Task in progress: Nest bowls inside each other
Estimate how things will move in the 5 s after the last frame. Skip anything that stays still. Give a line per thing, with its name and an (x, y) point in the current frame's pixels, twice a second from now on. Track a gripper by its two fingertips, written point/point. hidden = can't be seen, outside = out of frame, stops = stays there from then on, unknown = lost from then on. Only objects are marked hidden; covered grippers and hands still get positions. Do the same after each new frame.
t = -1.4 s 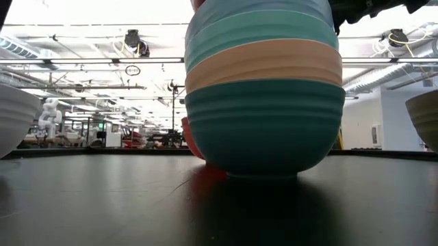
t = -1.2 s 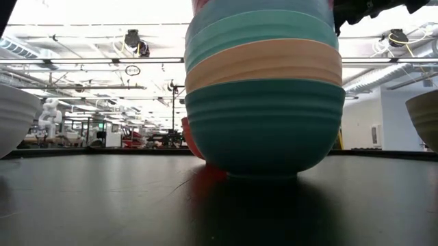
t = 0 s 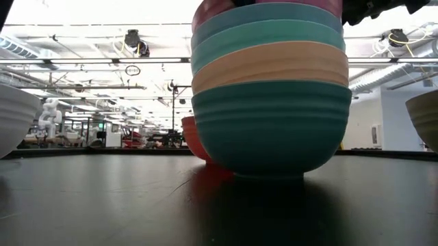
left gripper: (244, 5)/(246, 0) outside outside outside outside outside outside (117, 30)/(109, 19) (110, 52)/(99, 31) (110, 47)/(98, 28) (110, 44)/(96, 27)
right gripper: (320, 40)/(315, 25) (321, 40)/(316, 25) (322, 41)/(317, 26) (323, 41)/(318, 26) (323, 40)/(318, 25) (323, 30)/(318, 16) (323, 29)/(318, 16) (322, 31)/(316, 18) (332, 38)/(324, 23) (359, 50)/(346, 33) (385, 64)/(368, 47)

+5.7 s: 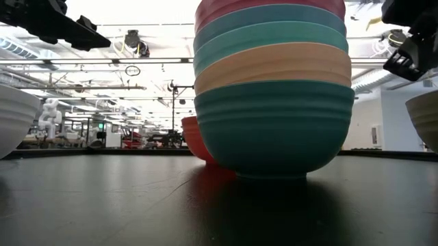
olive green bowl: (437, 123) (437, 123) (437, 120) (437, 122) (437, 123) (437, 123) (437, 122) (437, 116) (437, 86) (394, 37) (349, 5)
right gripper: (413, 80)/(384, 67) (430, 90)/(398, 83) (433, 101)/(401, 96) (422, 103)/(396, 94) (418, 101)/(396, 94) (416, 101)/(397, 95) (418, 106)/(399, 102) (407, 110)/(391, 107) (391, 90)/(377, 87) (359, 65)/(350, 59) (325, 27)/(316, 22)

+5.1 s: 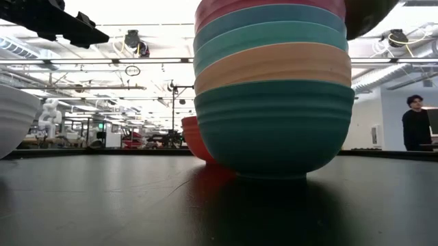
olive green bowl: (341, 0) hidden hidden hidden hidden hidden (264, 2) (260, 10) (263, 11) (264, 15) (264, 17)
left gripper: (109, 39)/(95, 25) (107, 37)/(94, 23) (106, 36)/(94, 23) (107, 36)/(94, 23) (107, 36)/(94, 23) (106, 35)/(94, 22) (104, 33)/(94, 20) (100, 29)/(92, 18) stops

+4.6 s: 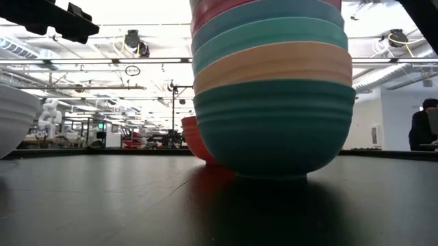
left gripper: (99, 29)/(92, 17) (99, 29)/(92, 17) (99, 29)/(92, 17) (99, 29)/(92, 17) (100, 31)/(92, 19) (103, 36)/(91, 23) (112, 32)/(105, 24) (112, 54)/(109, 45) (94, 67)/(73, 67) (60, 77)/(30, 86) (38, 84)/(7, 96)
right gripper: outside outside outside outside outside (324, 25)/(315, 11) (329, 39)/(318, 24) (330, 42)/(319, 27) stops

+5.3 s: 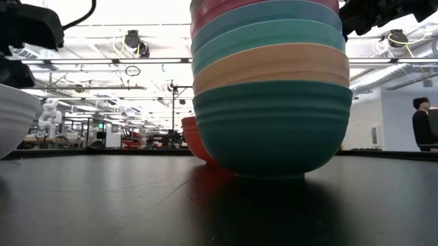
white bowl: (0, 121) (0, 121) (0, 121) (0, 121) (0, 106) (0, 73) (56, 12) (139, 0) (186, 0) (209, 0) hidden
left gripper: (32, 86)/(0, 99) (27, 91)/(0, 101) (26, 96)/(2, 103) (29, 101)/(8, 105) (26, 103)/(9, 101) (29, 99)/(15, 90) outside outside outside outside outside
right gripper: (331, 45)/(320, 30) (331, 45)/(320, 30) (331, 45)/(320, 30) (331, 45)/(320, 30) (331, 46)/(320, 30) (331, 46)/(320, 31) (331, 46)/(320, 31) (332, 47)/(321, 32) (334, 51)/(322, 34) (337, 55)/(323, 36) (337, 55)/(323, 36)

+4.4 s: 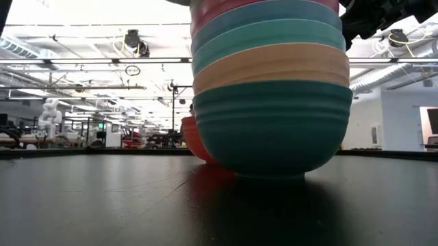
dark teal bowl: (272, 128) (272, 128) (272, 128) (272, 128) (268, 127) (264, 125) (269, 127) stops
peach bowl: (271, 95) (271, 95) (271, 95) (271, 95) (266, 93) (262, 90) (268, 92) stops
mint green bowl: (269, 74) (269, 74) (269, 74) (269, 74) (264, 71) (259, 66) (265, 66) stops
blue bowl: (267, 57) (267, 57) (267, 57) (267, 57) (261, 54) (255, 49) (261, 49) stops
pink bowl: (265, 40) (265, 40) (265, 40) (265, 40) (258, 36) (250, 31) (257, 31) stops
olive green bowl: (263, 21) (263, 21) (263, 21) (263, 21) (255, 18) (246, 13) (252, 14) stops
white bowl: (209, 0) hidden hidden hidden (244, 0) (243, 0) (248, 0) stops
right gripper: (337, 55)/(323, 36) (337, 55)/(323, 36) (337, 55)/(323, 36) (337, 55)/(323, 36) (337, 56)/(323, 36) (337, 56)/(323, 36) (338, 57)/(324, 37) (338, 57)/(324, 38) (340, 60)/(326, 40) (341, 63)/(327, 43) (343, 69)/(328, 50)

